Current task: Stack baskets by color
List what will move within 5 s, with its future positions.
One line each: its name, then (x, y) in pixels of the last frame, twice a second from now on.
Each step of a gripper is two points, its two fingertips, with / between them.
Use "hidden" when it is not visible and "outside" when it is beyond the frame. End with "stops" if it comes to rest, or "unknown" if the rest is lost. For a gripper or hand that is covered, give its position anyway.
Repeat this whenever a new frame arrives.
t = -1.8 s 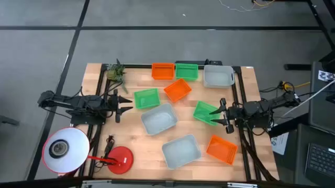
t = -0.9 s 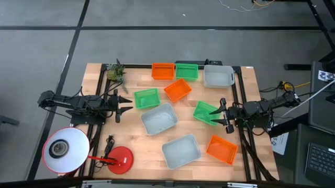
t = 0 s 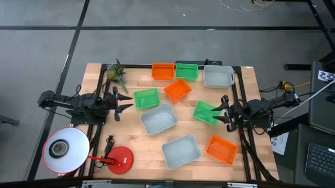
green plastic basket: (207, 113) (207, 113) (207, 113) (207, 113) (207, 113) (207, 113) (207, 113) (207, 113) (200, 92) (193, 72) (192, 63)
robot's left gripper: (132, 98)/(133, 103) (127, 90)/(127, 96) (131, 91)/(132, 96) (133, 90)/(134, 95) (133, 91)/(135, 96) (134, 91)/(135, 96) stops
robot's right gripper: (213, 116)/(212, 110) (230, 99)/(230, 92) (224, 96)/(225, 91) (212, 116)/(213, 111) (208, 119)/(210, 114) (207, 121)/(209, 116) (205, 123)/(207, 119) (203, 124)/(205, 120) (201, 116)/(201, 116) (189, 82)/(189, 82) (188, 71)/(188, 71)

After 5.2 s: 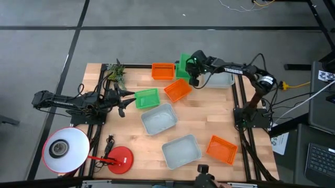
green plastic basket: (192, 64) (192, 65) (187, 70) stops
orange plastic basket: (222, 149) (222, 149) (222, 149) (222, 149) (222, 149) (221, 145) (219, 136) (217, 126) (202, 106) stops
robot's right gripper: (188, 74)/(188, 74) (188, 75)/(188, 75) (188, 76)/(189, 74) (189, 79)/(190, 76) (216, 117)/(216, 116) (216, 135)/(217, 133) (217, 148)/(218, 146) (210, 119)/(211, 118) (193, 100)/(194, 99) (189, 99)/(189, 97) (183, 99)/(183, 94)

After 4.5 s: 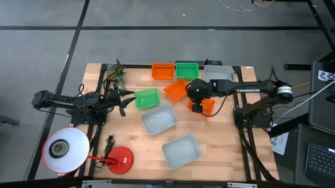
orange plastic basket: (201, 106) (202, 106) (202, 106) (205, 107) (207, 107) stops
orange plastic basket: (177, 90) (178, 90) (178, 90) (181, 92) (175, 76) (164, 53) (165, 62) (167, 62) (164, 72) stops
robot's right gripper: (189, 99)/(189, 97) (183, 99)/(183, 94) (181, 99)/(181, 94) (182, 103)/(182, 101) (175, 88)/(175, 88) (160, 65)/(160, 65) (161, 72)/(161, 72) (163, 72)/(163, 72) (164, 74)/(165, 70) (194, 94)/(194, 90) (203, 116)/(204, 113)

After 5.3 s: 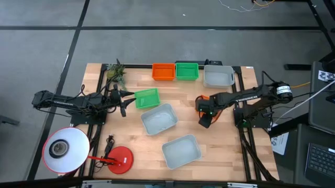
orange plastic basket: (209, 108) (187, 81) (173, 68) (165, 63) (166, 63) (165, 69) stops
green plastic basket: (147, 99) (147, 99) (147, 99) (147, 99) (147, 99) (147, 99) (147, 99) (147, 99) (147, 99) (165, 96) (175, 94)
robot's left gripper: (134, 93)/(136, 98) (134, 93)/(136, 98) (134, 93)/(136, 98) (134, 93)/(136, 98) (134, 93)/(136, 98) (134, 93)/(136, 98) (134, 93)/(136, 98) (129, 101)/(131, 104) (128, 99)/(131, 102) (159, 96)/(160, 99) (159, 93)/(160, 98)
robot's right gripper: (205, 118)/(207, 115) (185, 101)/(185, 101) (165, 55)/(165, 55) (160, 70)/(160, 70) (164, 72)/(164, 72) (163, 73)/(164, 71) (159, 85)/(159, 82) (184, 102)/(184, 100) (200, 102)/(200, 100) (204, 99)/(205, 97) (189, 94)/(189, 92)

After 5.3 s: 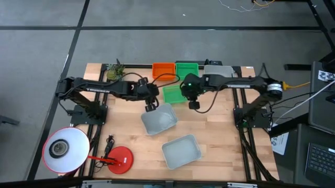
green plastic basket: (175, 94) (175, 94) (175, 94) (175, 93) (184, 76) (190, 65) (189, 67) (188, 68) (187, 69) stops
robot's left gripper: (154, 91)/(155, 96) (143, 92)/(144, 97) (136, 94)/(138, 99) (137, 97)/(139, 101) stops
robot's right gripper: (185, 98)/(185, 96) (180, 104)/(179, 100) (178, 103)/(177, 99) (178, 104)/(178, 101) (185, 92)/(185, 92) (194, 69)/(194, 69) (189, 72)/(189, 72) (190, 75)/(190, 75) (191, 76)/(191, 75) (191, 77)/(191, 74) (198, 81)/(198, 78)

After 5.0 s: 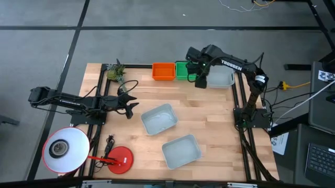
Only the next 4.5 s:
gray plastic basket: (159, 119) (159, 119) (159, 119) (181, 113) (207, 108) (207, 107) (208, 104) (210, 101) (214, 87) (219, 73)
robot's left gripper: (137, 98)/(139, 103) (138, 103)/(139, 107) (132, 119)/(133, 121) (169, 116)/(169, 116) (156, 116)/(156, 116) (148, 106)/(148, 106) (143, 106)/(143, 106) stops
robot's right gripper: (199, 82)/(199, 79) (210, 105)/(210, 103) (216, 109)/(216, 106) (214, 108)/(214, 105) (212, 108)/(212, 105) (206, 120)/(206, 117) (204, 120)/(204, 117) (205, 113)/(205, 113) (219, 82)/(219, 82) (219, 78)/(219, 78)

